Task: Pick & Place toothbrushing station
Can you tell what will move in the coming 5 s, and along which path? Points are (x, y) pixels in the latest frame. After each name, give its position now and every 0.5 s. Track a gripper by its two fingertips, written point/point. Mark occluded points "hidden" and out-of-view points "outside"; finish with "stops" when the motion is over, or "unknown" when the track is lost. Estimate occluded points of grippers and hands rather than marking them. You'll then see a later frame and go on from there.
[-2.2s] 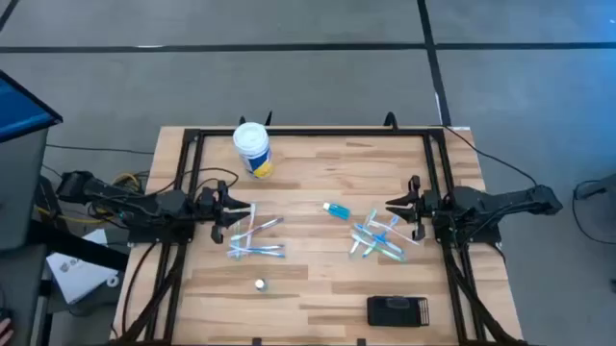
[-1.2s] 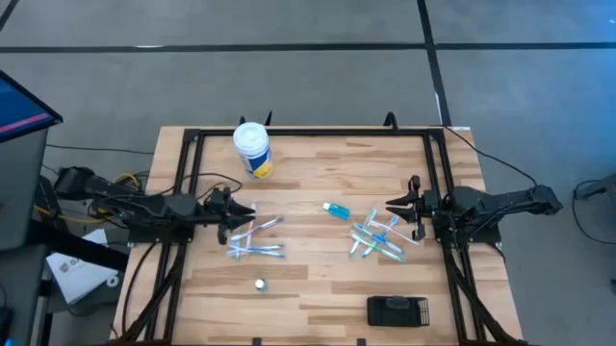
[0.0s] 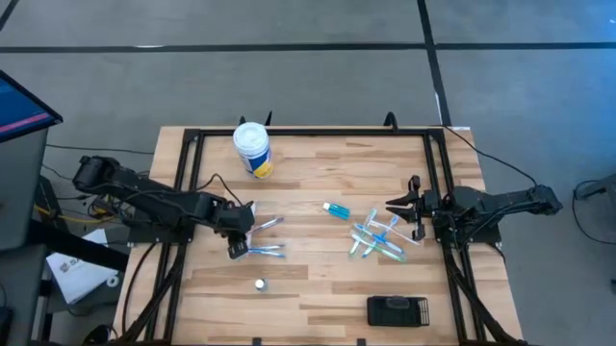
purple toothbrush: (258, 229) (258, 229) (257, 229) (258, 229) (267, 229) (276, 226) (283, 223) (290, 219) stops
robot's left gripper: (243, 234)/(245, 239) (244, 231)/(245, 237) (242, 233)/(243, 239) (243, 235)/(243, 236) (256, 236)/(256, 236) (267, 229)/(267, 229) (276, 223)/(276, 223) (279, 225)/(279, 226) (279, 229)/(279, 229) stops
robot's right gripper: (385, 208)/(385, 204) (385, 208)/(385, 204) (385, 208)/(385, 204) (386, 207)/(386, 203) (387, 197)/(387, 195) (382, 196)/(382, 195) (361, 196)/(361, 195) (329, 213)/(329, 212) (312, 218)/(312, 216) (300, 231)/(298, 224) (294, 232)/(291, 224)

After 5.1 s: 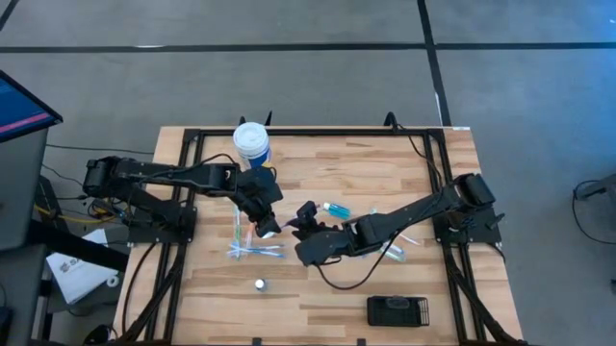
purple toothbrush: (293, 220) (293, 221) (294, 221) (295, 222) (296, 223) (297, 224) (299, 231) (299, 246) (305, 260) (319, 266) (340, 269)
robot's right gripper: (293, 232)/(290, 224) (292, 229)/(289, 222) (291, 229)/(288, 221) (290, 229)/(287, 222) (290, 228)/(288, 223) (291, 230)/(291, 229) (295, 232)/(295, 232) (295, 247)/(295, 246) (304, 263)/(303, 262) (317, 265)/(317, 264) (332, 272)/(332, 271)

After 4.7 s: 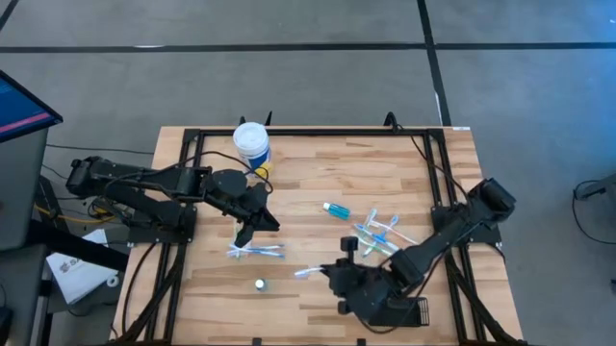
purple toothbrush: (324, 268) (350, 270) (384, 288) (394, 294) (387, 300) (380, 298) (376, 316) (371, 333) (383, 343) (391, 340) (391, 313)
robot's left gripper: (279, 227)/(279, 230) (280, 227)/(279, 230) (280, 226)/(280, 229) (282, 225)/(282, 229) (284, 226)/(284, 229) (289, 233)/(287, 236) (287, 240)/(285, 243) stops
robot's right gripper: (323, 269)/(323, 268) (349, 271)/(349, 270) (378, 284)/(378, 284) (388, 290)/(388, 290) (380, 293)/(380, 293) (375, 292)/(375, 292) (374, 297)/(374, 297) (367, 320)/(367, 319) outside (385, 335)/(385, 335) (393, 313)/(393, 312)

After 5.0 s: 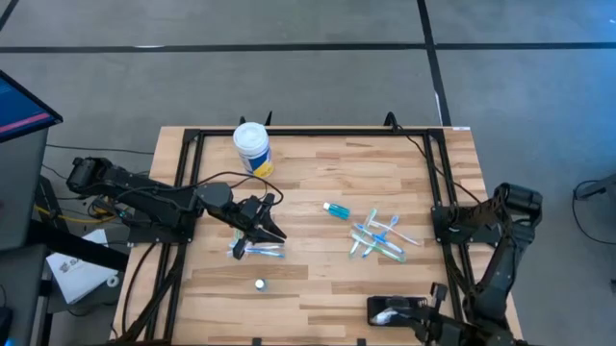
purple toothbrush: (391, 313) (390, 305) (388, 299) (384, 295) (382, 293) (381, 293) (379, 293) (377, 292) stops
robot's left gripper: (287, 239)/(285, 242) (287, 238)/(285, 242) (287, 245)/(285, 248) (305, 259)/(303, 262) (335, 266)/(334, 269) (356, 275)/(352, 283) (369, 284)/(364, 294) (374, 280)/(370, 290) (372, 285)/(371, 288) stops
robot's right gripper: (393, 313)/(393, 312) (387, 301)/(387, 300) (383, 294)/(383, 293) (378, 289)/(378, 288) (375, 290)/(375, 289) (374, 289)/(374, 288) (373, 289)/(374, 288) (369, 288)/(369, 287) (371, 290)/(371, 289) (374, 296)/(375, 292) (384, 296)/(386, 290)

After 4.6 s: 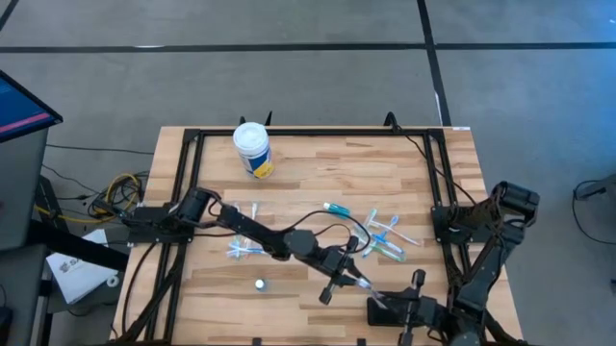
robot's left gripper: (372, 285)/(372, 285) (371, 286)/(371, 286) (375, 290)/(375, 291) (375, 299)/(375, 299) (377, 296)/(377, 296) (381, 296)/(380, 296) (381, 297)/(380, 298) (382, 295)/(379, 301) (383, 290)/(377, 301) (384, 283)/(378, 294) (369, 279)/(363, 291)
robot's right gripper: (377, 297)/(378, 292) (385, 295)/(387, 288) (390, 286)/(392, 279) (391, 277)/(393, 270) (389, 274)/(391, 268) (388, 273)/(390, 266) (388, 273)/(391, 267) (385, 267)/(388, 260) (386, 258)/(388, 251) (380, 242)/(382, 236) (385, 234)/(388, 230)

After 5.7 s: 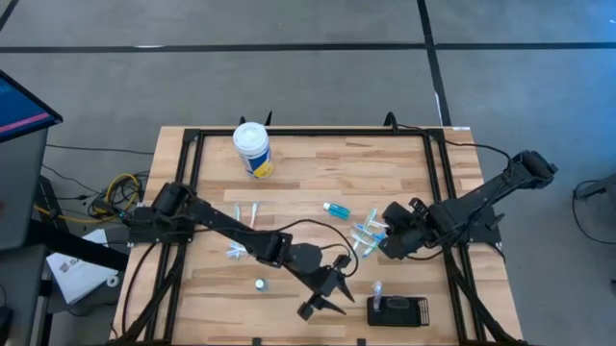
pink and white toothbrush: (394, 232) (394, 232) (394, 232) (394, 232) (392, 234) (389, 237) (391, 240) (397, 248) (404, 255) (413, 264) (424, 276)
robot's right gripper: (386, 228)/(389, 224) (386, 227)/(389, 223) (382, 226)/(385, 222) (381, 228)/(387, 220) (379, 229)/(382, 224) (381, 229)/(381, 229) (376, 225)/(376, 224) (379, 231)/(379, 231) (393, 245)/(393, 245) (410, 264)/(410, 264) (422, 275)/(422, 275)

